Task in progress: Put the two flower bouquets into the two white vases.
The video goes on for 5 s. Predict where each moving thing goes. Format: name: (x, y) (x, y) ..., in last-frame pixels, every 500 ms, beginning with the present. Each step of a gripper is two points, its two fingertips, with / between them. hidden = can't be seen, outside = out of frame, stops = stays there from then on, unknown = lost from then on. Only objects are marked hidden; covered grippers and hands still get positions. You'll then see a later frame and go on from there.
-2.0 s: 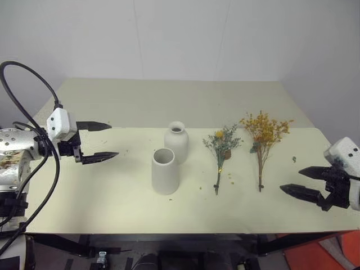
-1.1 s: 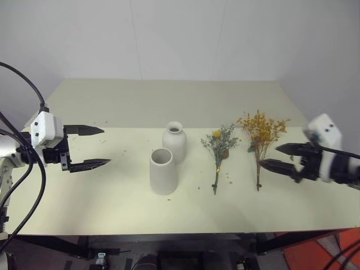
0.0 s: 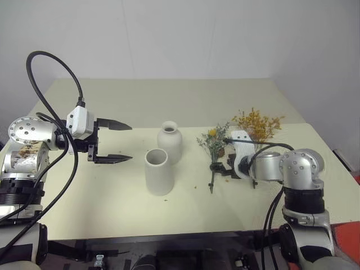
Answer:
green bouquet with pinecone: (214, 152) (215, 152) (215, 152) (213, 148) (211, 112) (198, 72) (183, 44) (176, 55) (181, 67) (172, 94) (162, 109)
left gripper: (133, 128)/(133, 157) (130, 135)/(132, 164) (127, 136)/(129, 164) (126, 133)/(129, 161) (122, 130)/(125, 158) (115, 126)/(120, 154) (109, 126)/(115, 153) (104, 126)/(111, 153) (101, 123)/(108, 150) (102, 121)/(110, 148) (109, 120)/(116, 147)
right gripper: (218, 163)/(210, 167) (219, 165)/(206, 169) (217, 164)/(211, 168) (217, 158)/(213, 161) (211, 132)/(208, 134) (195, 101)/(191, 102) (177, 79)/(173, 79) (172, 91)/(168, 91) (175, 100)/(164, 101) (176, 113)/(163, 119) (183, 122)/(173, 130)

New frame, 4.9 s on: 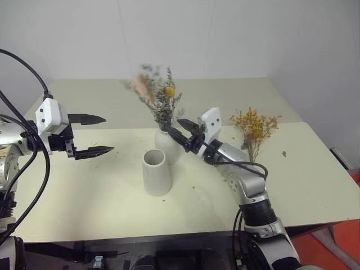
green bouquet with pinecone: (161, 109) (164, 109) (167, 109) stops
yellow flower bouquet: (254, 141) (255, 141) (257, 142) (256, 141) (258, 142) (258, 142) (257, 126) (267, 89) (276, 52) (214, 50) (169, 56)
left gripper: (106, 120)/(114, 147) (122, 117)/(125, 146) (137, 114)/(137, 145) (153, 114)/(149, 147) (158, 120)/(152, 154) (159, 121)/(153, 155) (152, 120)/(148, 153) (140, 121)/(138, 151) (127, 121)/(128, 149) (125, 123)/(126, 151) (121, 126)/(124, 153)
right gripper: (177, 120)/(166, 128) (208, 131)/(199, 138) (239, 142)/(232, 148) (263, 154)/(256, 159) (261, 159)/(251, 163) (259, 161)/(252, 165) (254, 152)/(249, 155) (244, 129)/(239, 132) (233, 107)/(228, 108) (188, 110)/(183, 112) (154, 116)/(149, 119)

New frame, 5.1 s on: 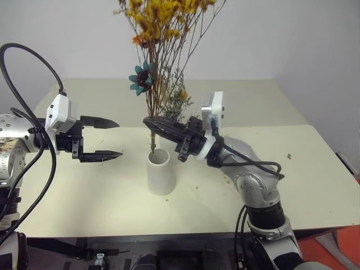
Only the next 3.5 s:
yellow flower bouquet: (161, 57) (166, 70) (178, 123) (170, 132) (171, 136) stops
right gripper: (148, 118)/(143, 120) (155, 125)/(148, 132) (164, 139)/(152, 155) (176, 145)/(169, 172) (203, 148)/(196, 174) (248, 146)/(237, 172) (277, 147)/(265, 173) (287, 147)/(275, 172)

